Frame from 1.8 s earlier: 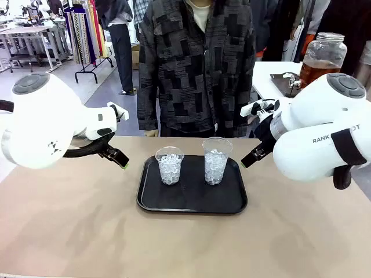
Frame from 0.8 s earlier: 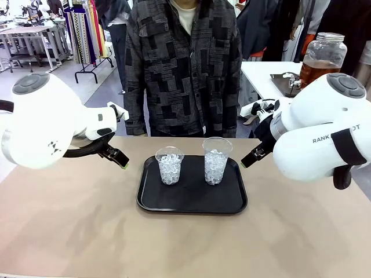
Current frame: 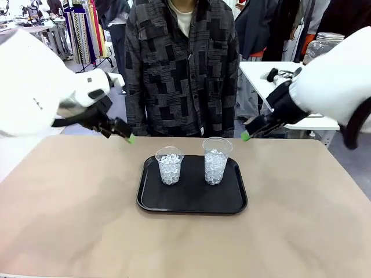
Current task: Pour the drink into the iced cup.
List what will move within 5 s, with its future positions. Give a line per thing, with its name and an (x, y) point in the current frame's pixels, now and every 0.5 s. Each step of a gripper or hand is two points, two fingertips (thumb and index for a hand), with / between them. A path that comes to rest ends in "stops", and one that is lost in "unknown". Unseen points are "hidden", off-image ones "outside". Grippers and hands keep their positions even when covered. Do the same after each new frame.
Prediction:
hand on the left: outside outside outside (159, 142)/(154, 147) (166, 142)/(162, 147) (167, 140)/(162, 146) (166, 140)/(162, 145) (165, 139)/(161, 144) (166, 138)/(162, 143) stops
hand on the right: outside outside outside outside outside outside outside (239, 138)/(242, 142) (220, 136)/(219, 142) (197, 133)/(190, 141) (183, 133)/(172, 143)
robot's left gripper: (132, 140)/(111, 135) (122, 117)/(106, 126) (121, 118)/(107, 131) (119, 117)/(105, 129) (104, 109)/(97, 130) (98, 112)/(97, 135) (101, 107)/(102, 129) stops
robot's right gripper: (263, 133)/(243, 138) (263, 129)/(251, 118) (259, 130)/(250, 115) (263, 132)/(253, 117) (268, 132)/(263, 112) (268, 135)/(268, 109) (265, 131)/(267, 105) stops

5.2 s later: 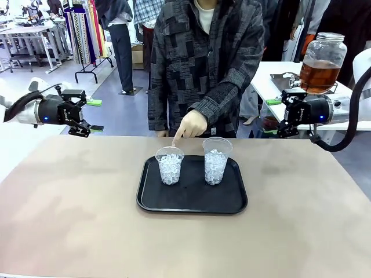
hand on the left: (168, 137)/(163, 142) (162, 137)/(158, 141) (154, 140)/(150, 145) outside outside outside outside outside outside outside outside
hand on the right: (184, 135)/(173, 145) (185, 136)/(174, 146) (184, 139)/(174, 149) (183, 142)/(172, 152) (182, 142)/(172, 153) (182, 142)/(172, 153) (183, 140)/(173, 151) (183, 141)/(173, 151) (184, 142)/(174, 152) outside outside
robot's left gripper: (102, 105)/(104, 128) (101, 105)/(105, 125) (100, 119)/(108, 125) (101, 119)/(108, 126) (105, 138)/(115, 130) (116, 148)/(123, 135) (118, 150)/(124, 136) (122, 154)/(128, 140) (137, 163)/(142, 148) (146, 167)/(150, 153) (151, 173)/(155, 158)

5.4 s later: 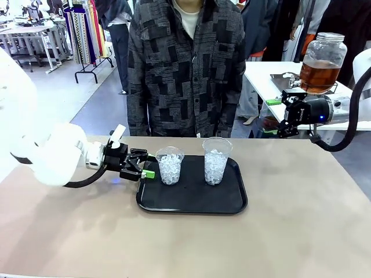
short clear plastic cup of ice: (170, 166) (170, 166) (170, 166) (170, 166) (170, 166) (170, 166) (171, 166) (172, 154) (173, 138) (174, 127) (175, 116)
robot's left gripper: (154, 175)/(158, 160) (160, 174)/(163, 159) (165, 176)/(167, 160) (167, 177)/(170, 162) (173, 176)/(175, 161) (176, 177)/(178, 163) (177, 176)/(179, 164) (179, 165)/(180, 152) (181, 140)/(183, 127) (183, 121)/(184, 110) (183, 123)/(183, 112)

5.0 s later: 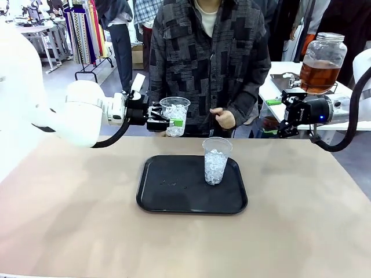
hand on the left: (168, 138)/(163, 144) (167, 138)/(163, 143) (167, 137)/(163, 142) (167, 137)/(163, 142) (165, 137)/(162, 142) (162, 136)/(159, 141) (158, 136)/(155, 141) (158, 137)/(154, 142) (156, 137)/(152, 142) (155, 137)/(151, 142) (161, 135)/(158, 140)
hand on the right: (210, 110)/(216, 117) (188, 103)/(181, 99) (171, 102)/(172, 112) (167, 103)/(173, 112) (167, 103)/(173, 110) (166, 102)/(173, 110) (166, 101)/(173, 109) (166, 101)/(173, 109) (164, 101)/(172, 109) (163, 101)/(170, 109) (172, 100)/(180, 108)
robot's left gripper: (183, 123)/(183, 112) (183, 123)/(183, 112) (183, 123)/(183, 112) (183, 123)/(183, 112) (183, 123)/(184, 112) (183, 123)/(184, 112) (175, 126)/(176, 113) (149, 139)/(152, 126) (127, 150)/(130, 136) stops

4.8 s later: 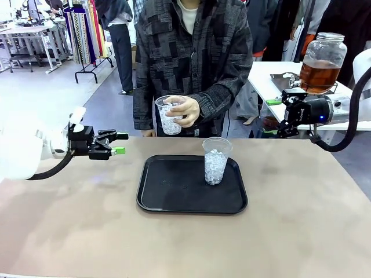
short clear plastic cup of ice: (170, 115) (203, 108) (243, 100) (273, 96) (281, 97) stops
hand on the left: (154, 137)/(150, 142) (183, 127)/(180, 133) (219, 115)/(217, 122) (265, 89)/(267, 96) (296, 68)/(298, 73) (303, 65)/(305, 70) (306, 65)/(308, 70) (307, 67)/(309, 71) (308, 68)/(311, 72) (303, 68)/(306, 71) (299, 67)/(301, 71)
hand on the right: (163, 101)/(170, 109) (196, 96)/(206, 103) (237, 89)/(251, 94) (267, 86)/(280, 91) (275, 88)/(285, 93) stops

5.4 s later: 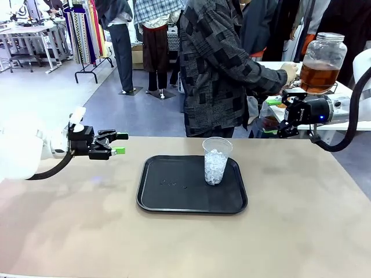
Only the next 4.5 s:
short clear plastic cup of ice: (283, 97) (275, 89) (271, 71) (279, 74) (286, 77) (290, 79) stops
hand on the left: (296, 66)/(297, 70) (296, 66)/(297, 70) (286, 74)/(290, 77) (277, 83)/(279, 87) (268, 93)/(268, 98) (257, 100)/(256, 106) (245, 106)/(245, 112) (241, 107)/(240, 113) (228, 116)/(226, 122) (203, 126)/(200, 131)
hand on the right: (276, 87)/(287, 92) (271, 80)/(283, 85) (268, 69)/(281, 66) (276, 72)/(288, 69) (284, 74)/(295, 72) (275, 79)/(284, 79) (256, 86)/(260, 88) outside outside outside

